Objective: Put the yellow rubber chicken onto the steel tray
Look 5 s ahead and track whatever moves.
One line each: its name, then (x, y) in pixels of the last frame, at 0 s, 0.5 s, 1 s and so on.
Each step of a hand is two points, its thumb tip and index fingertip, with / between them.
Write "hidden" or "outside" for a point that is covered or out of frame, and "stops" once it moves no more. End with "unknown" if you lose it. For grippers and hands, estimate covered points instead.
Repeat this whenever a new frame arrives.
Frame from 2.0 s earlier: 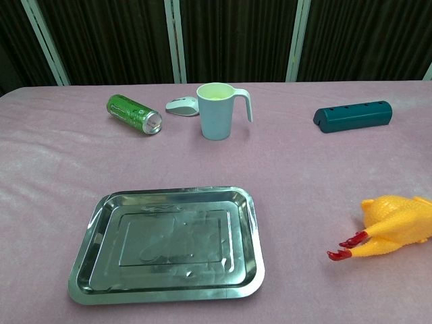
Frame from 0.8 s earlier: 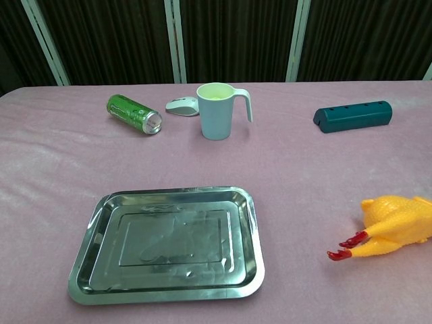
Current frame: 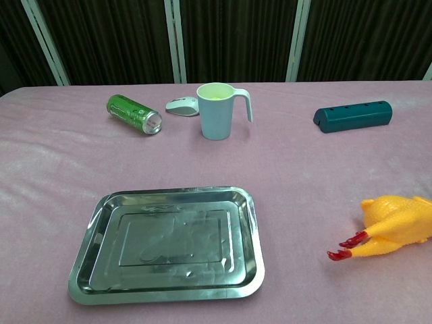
yellow rubber chicken: (424, 220) (424, 220) (423, 223) (413, 206) (400, 181) (353, 160) (302, 156) (280, 147) (268, 131) (264, 128) (262, 132)
left robot hand: outside outside outside outside outside (59, 192)/(116, 83) (128, 160)/(168, 85) (182, 148)/(204, 98) (204, 165)/(223, 99) (207, 153)/(222, 88) (226, 149)/(233, 94)
right robot hand: outside outside (431, 236)/(426, 201) (431, 219)/(422, 187) (430, 194)/(418, 163) (391, 176)/(379, 140) (338, 172)/(329, 138) (314, 159)/(306, 128) (299, 145)/(296, 116) (296, 144)/(294, 114) (294, 147)/(291, 117)

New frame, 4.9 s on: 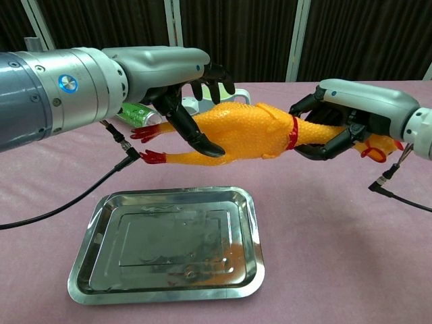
yellow rubber chicken: (262, 132) (261, 131) (257, 126) (253, 123) (258, 119) (257, 116) (257, 115) (259, 113) (265, 109) (269, 105) (270, 106)
left robot hand: (223, 153)/(233, 92) (234, 141)/(234, 100) (234, 132)/(232, 96) (230, 129)/(225, 93) (236, 128)/(224, 87) (248, 129)/(230, 88) (244, 120)/(233, 88) (245, 119)/(233, 86) (231, 130)/(228, 73) (223, 136)/(225, 66) (228, 135)/(227, 72)
right robot hand: (294, 147)/(291, 117) (293, 148)/(291, 116) (290, 145)/(290, 113) (291, 140)/(291, 112) (296, 136)/(296, 109) (296, 133)/(296, 107) (298, 132)/(298, 106) (300, 128)/(301, 103) (308, 123)/(309, 99) (314, 120)/(316, 97) (315, 122)/(317, 98)

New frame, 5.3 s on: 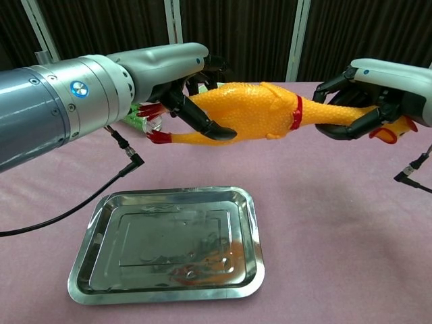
yellow rubber chicken: (269, 111) (269, 113) (270, 109) (268, 103) (273, 101) (270, 114) (227, 157) (173, 203) (156, 216) (170, 221) (177, 234)
steel tray: (169, 245) (169, 245) (169, 245) (169, 245) (169, 245) (169, 245) (169, 245) (169, 245) (167, 245) (158, 246) (158, 246)
left robot hand: (236, 134)/(232, 78) (242, 124)/(231, 83) (244, 115)/(229, 80) (239, 109)/(229, 73) (226, 106)/(218, 53) (187, 87)/(181, 24) (115, 58)/(107, 5) (68, 56)/(56, 7) (59, 54)/(54, 8) (63, 50)/(52, 3) (57, 43)/(44, 0)
right robot hand: (316, 126)/(317, 102) (316, 127)/(317, 103) (317, 123)/(319, 100) (319, 117)/(322, 93) (329, 114)/(331, 91) (330, 126)/(330, 103) (295, 163)/(293, 141) (245, 200)/(242, 179) (221, 210)/(213, 184) (234, 216)/(204, 159) (277, 180)/(247, 110)

